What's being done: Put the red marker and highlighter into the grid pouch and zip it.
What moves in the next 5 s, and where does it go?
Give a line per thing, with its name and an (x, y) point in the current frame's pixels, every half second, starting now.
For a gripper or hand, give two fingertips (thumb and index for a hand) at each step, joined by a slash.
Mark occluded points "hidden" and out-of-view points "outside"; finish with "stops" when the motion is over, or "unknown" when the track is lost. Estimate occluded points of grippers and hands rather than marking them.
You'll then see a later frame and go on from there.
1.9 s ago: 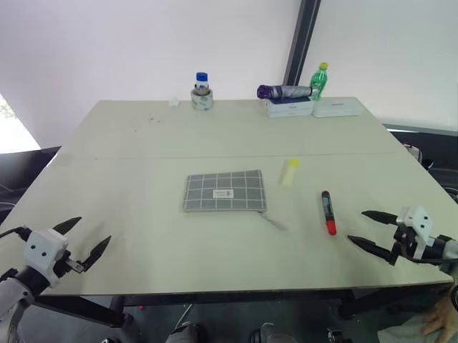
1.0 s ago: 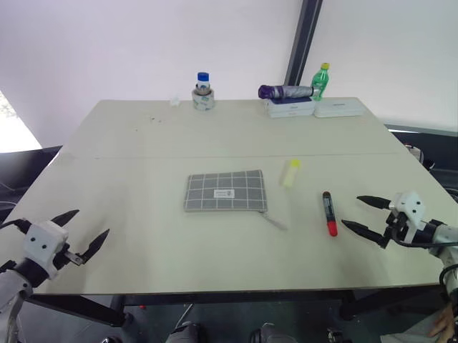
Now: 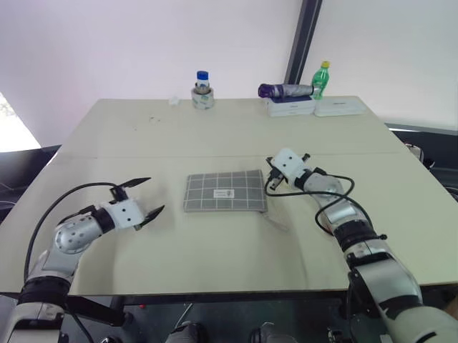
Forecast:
gray grid pouch: (225, 191) (218, 192) (209, 193) (208, 192) (210, 189) (210, 186) (201, 176) (202, 177) (207, 179) (222, 181) (226, 181)
left gripper: (151, 178)/(165, 205) (166, 185)/(172, 213) (173, 183)/(178, 212) (178, 183)/(182, 206) (186, 193)/(185, 200) (188, 195)/(188, 201) (179, 186)/(181, 190) (180, 186)/(182, 191) (186, 188)/(188, 192) (200, 191)/(203, 194) (204, 188)/(206, 192)
right gripper: (269, 182)/(268, 184) (258, 192)/(257, 195) (249, 194)/(248, 197) (249, 192)/(248, 197) (248, 184)/(246, 197) (243, 173)/(233, 197) (254, 189)/(238, 205) (240, 187)/(230, 195) (224, 196)/(222, 198) (208, 204)/(205, 209) (204, 200)/(196, 215)

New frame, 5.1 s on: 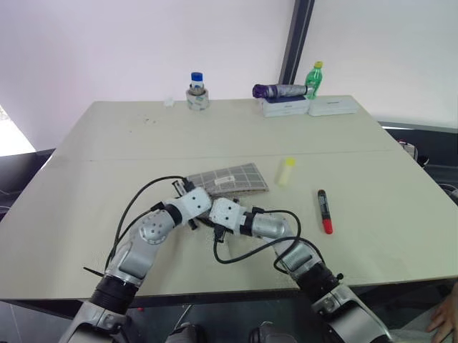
gray grid pouch: (227, 181) (216, 176) (208, 176) (210, 176) (212, 176) (211, 175) (210, 175) (213, 174) stops
yellow highlighter: (289, 173) (289, 173) (289, 173) (289, 173) (289, 173) hidden hidden (248, 178) (247, 191) (243, 187) (242, 189)
left gripper: (205, 188)/(207, 191) (196, 185)/(198, 189) (188, 184)/(190, 189) (191, 185)/(192, 189) (192, 185)/(194, 189) (192, 184)/(194, 189) (191, 185)/(193, 189) (193, 182)/(195, 186) (196, 181)/(198, 185) (198, 185)/(199, 189) (197, 186)/(199, 189)
right gripper: (203, 199)/(195, 217) (248, 173)/(230, 198) (345, 207)/(311, 214) (347, 204)/(311, 209) (316, 168)/(282, 171) (302, 168)/(276, 169) (291, 176)/(283, 176) (257, 176)/(250, 186) (255, 189)/(249, 199) (252, 185)/(246, 195) (251, 187)/(245, 198)
human hand: (432, 318)/(426, 331) (434, 319)/(429, 332) (437, 322)/(431, 334) stops

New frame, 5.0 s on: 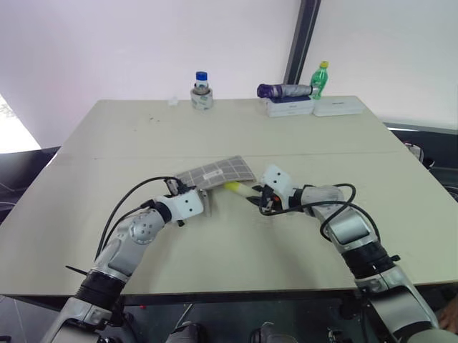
gray grid pouch: (215, 174) (224, 177) (230, 183) (229, 184) (229, 184) (226, 184) (226, 183) (230, 184) (229, 184) (233, 182) (237, 184)
yellow highlighter: (242, 189) (236, 189) (235, 190) (235, 189) (235, 189) (232, 188) (233, 188) (236, 188) (236, 188) hidden hidden
red-capped marker: hidden hidden hidden hidden (328, 213) (328, 213) (327, 212) (322, 208) (260, 205) (255, 194) (237, 190)
left gripper: (197, 186)/(199, 189) (205, 185)/(206, 189) (211, 186)/(212, 191) (210, 185)/(211, 190) (209, 185)/(209, 190) (205, 183)/(206, 188) (205, 182)/(206, 188) (209, 183)/(210, 189) (208, 183)/(209, 189) (212, 184)/(213, 189) (217, 189)/(217, 194)
right gripper: (251, 187)/(245, 198) (238, 184)/(236, 196) (233, 185)/(231, 195) (239, 186)/(237, 204) (245, 187)/(242, 212) (289, 197)/(276, 217) (336, 208)/(315, 215) (328, 210)/(319, 214) (267, 204)/(263, 212) (259, 191)/(256, 197) (237, 187)/(235, 195)

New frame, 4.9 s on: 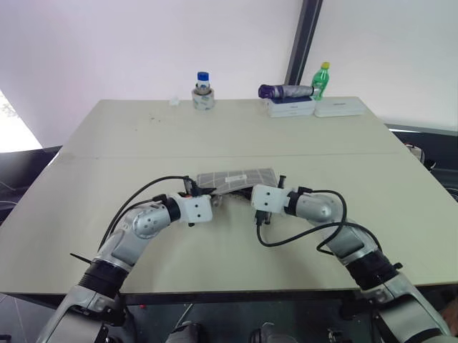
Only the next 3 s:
gray grid pouch: (237, 184) (237, 185) (238, 187) (242, 189) (242, 192) (236, 190) (228, 188)
left gripper: (217, 189)/(217, 194) (218, 189)/(218, 194) (215, 181)/(217, 185) (221, 185)/(221, 190) (220, 187)/(220, 192) (215, 189)/(215, 194) (206, 191)/(205, 197)
right gripper: (236, 188)/(234, 193) (242, 181)/(237, 204) (250, 183)/(241, 206) (233, 213)/(223, 227) (223, 199)/(220, 204) (248, 210)/(246, 212) (288, 209)/(287, 212)

